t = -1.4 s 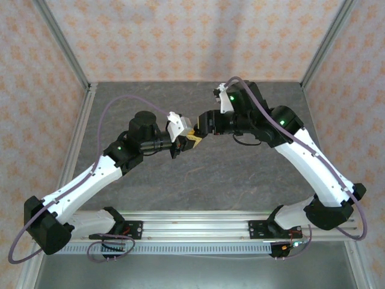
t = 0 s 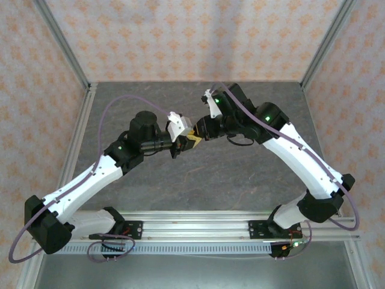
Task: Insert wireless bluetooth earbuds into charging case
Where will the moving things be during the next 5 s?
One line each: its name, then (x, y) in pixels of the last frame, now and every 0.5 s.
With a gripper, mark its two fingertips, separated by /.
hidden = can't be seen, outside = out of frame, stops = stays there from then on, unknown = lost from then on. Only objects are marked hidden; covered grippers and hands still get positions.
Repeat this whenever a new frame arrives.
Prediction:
robot's right gripper: (197, 130)/(199, 129) (195, 134)/(198, 131) (191, 137)/(197, 131) (197, 132)/(204, 126) (202, 131)/(208, 127) (198, 135)/(204, 131) (196, 136)/(201, 133) (194, 135)/(200, 132) (195, 137)/(201, 133) (194, 138)/(199, 135) (202, 129)/(209, 126)

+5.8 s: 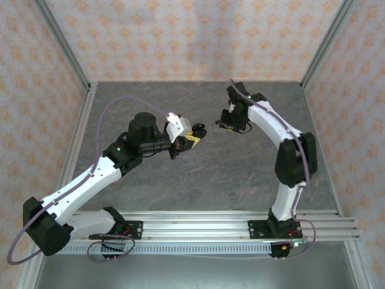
small black earbud: (218, 122) (218, 122) (217, 123) (216, 125) (214, 128) (214, 128) (214, 129) (215, 130) (219, 128) (222, 122) hidden
robot's right gripper: (221, 128)/(225, 128) (213, 108)/(215, 108) (217, 121)/(219, 121) (216, 131)/(218, 131) (214, 126)/(220, 127) (213, 121)/(219, 122) (211, 126)/(216, 126) (213, 129)/(215, 129) (219, 128)/(220, 128) (224, 117)/(225, 117) (218, 110)/(218, 110)

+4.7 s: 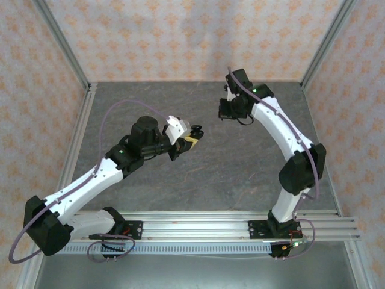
black round charging case: (197, 132) (199, 125) (198, 120) (198, 120) stops
small black earbud: (222, 119) hidden (208, 111) (202, 114) (200, 115) (199, 117) stops
robot's left gripper: (195, 137)/(196, 139) (197, 130)/(199, 132) (198, 125)/(199, 127) stops
robot's right gripper: (221, 115)/(222, 115) (217, 108)/(217, 108) (209, 107)/(209, 107) (205, 111)/(205, 111) (202, 114)/(202, 114) (201, 116)/(202, 116) (201, 119)/(202, 119) (198, 125)/(204, 120) (202, 113)/(207, 108) (200, 124)/(203, 122) (204, 123)/(206, 121)

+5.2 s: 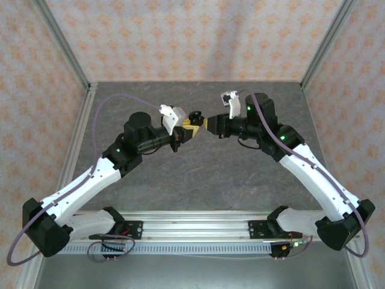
black round charging case: (196, 118) (200, 123) (208, 126) (210, 126) (224, 127) (241, 133) (240, 137) stops
robot's left gripper: (196, 124)/(197, 126) (199, 128)/(200, 130) (206, 131)/(207, 133) (206, 129)/(207, 131) (220, 126)/(221, 127) (244, 137)/(245, 137) (233, 127)/(249, 135) (149, 90)/(171, 96) (117, 131)/(139, 132) (117, 137)/(138, 136) (117, 133)/(138, 133)
robot's right gripper: (203, 123)/(205, 121) (210, 110)/(214, 109) (200, 115)/(202, 114) (207, 118)/(211, 116) (249, 123)/(264, 125) (258, 134)/(277, 137) (263, 134)/(285, 138) (262, 131)/(283, 132) (264, 141)/(285, 144) (261, 133)/(282, 135) (263, 133)/(284, 135)

